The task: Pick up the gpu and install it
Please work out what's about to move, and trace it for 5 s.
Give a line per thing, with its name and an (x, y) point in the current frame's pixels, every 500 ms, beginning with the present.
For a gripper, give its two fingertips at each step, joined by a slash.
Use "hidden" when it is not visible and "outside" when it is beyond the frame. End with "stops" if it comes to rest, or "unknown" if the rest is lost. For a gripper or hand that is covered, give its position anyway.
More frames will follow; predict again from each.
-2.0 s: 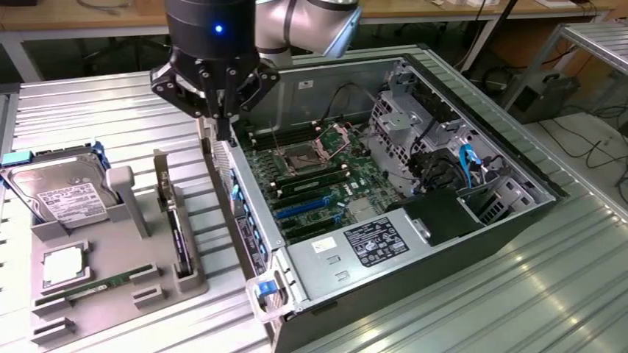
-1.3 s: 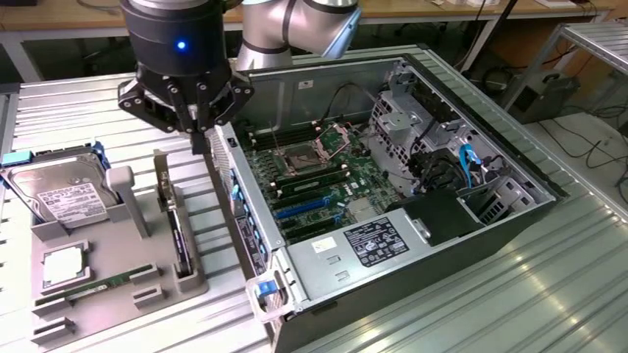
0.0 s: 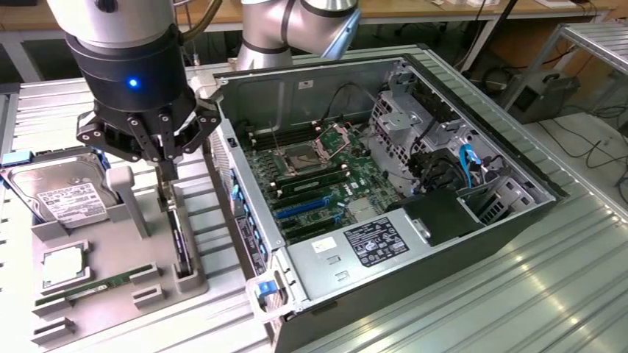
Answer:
gripper: (173, 176)/(172, 176) (173, 176)/(172, 176) (173, 176)/(172, 176) (173, 176)/(172, 177) (182, 175)/(162, 178) (186, 180)/(162, 185) (187, 187)/(164, 192) (186, 193)/(163, 198) (187, 197)/(165, 202) (187, 203)/(165, 207) (187, 208)/(165, 213)

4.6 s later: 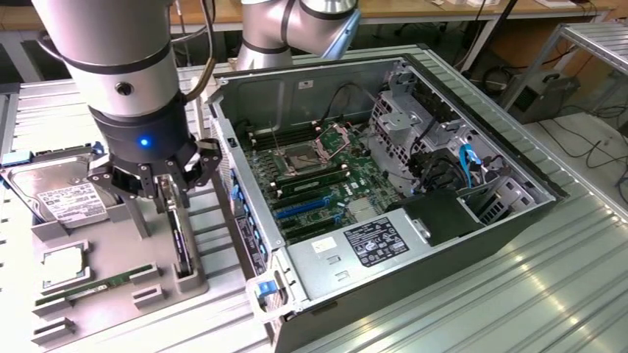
gripper: (187, 203)/(165, 208) (187, 208)/(165, 213) (188, 212)/(166, 216) (187, 214)/(166, 219) (186, 216)/(165, 221) (186, 218)/(165, 223) stops

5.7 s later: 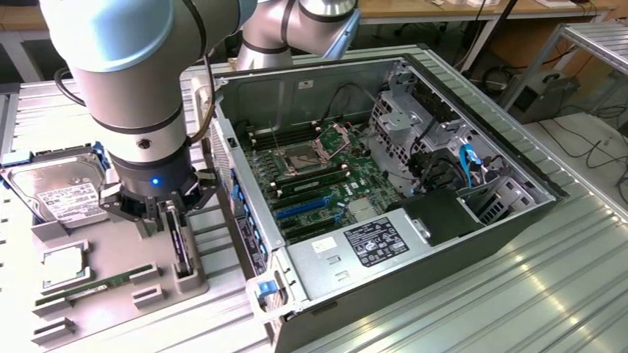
graphics card with black fan: (174, 225) (174, 225) (174, 225) (174, 225) (173, 225) (172, 225) (172, 225) (171, 223) (169, 219) (167, 215) (166, 211)
gripper: (184, 223)/(164, 228) (184, 224)/(164, 228) (184, 224)/(164, 229) (184, 225)/(164, 230) (184, 225)/(164, 230) (180, 227)/(168, 229) (180, 227)/(168, 229) (180, 227)/(168, 230) (180, 225)/(167, 228) (178, 219)/(165, 223) (175, 211)/(162, 214)

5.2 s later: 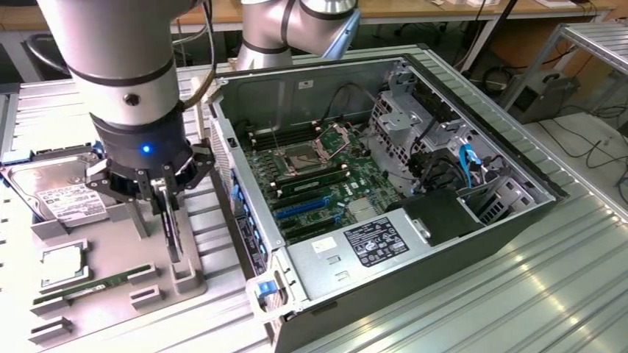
graphics card with black fan: (165, 209) (173, 196) (181, 184) (189, 171) (201, 158) (232, 146) (262, 134) (283, 131) (303, 126) (318, 126) (330, 126)
gripper: (174, 206)/(161, 210) (173, 196)/(159, 200) (176, 182)/(162, 186) (189, 166)/(174, 169) (204, 150)/(189, 153) (232, 128)/(216, 131) (261, 117)/(246, 119) (287, 112)/(273, 114) (306, 110)/(292, 112) (323, 112)/(310, 113) (338, 114)/(326, 116)

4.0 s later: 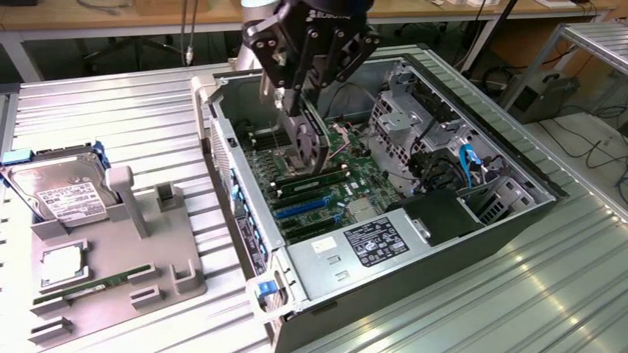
graphics card with black fan: (303, 126) (318, 126) (330, 126) (340, 126) (349, 125) (359, 125) (366, 125) stops
gripper: (306, 110)/(292, 112) (323, 112)/(310, 113) (338, 114)/(326, 116) (352, 117)/(341, 118) (365, 117)/(355, 119) (375, 118)/(365, 120) stops

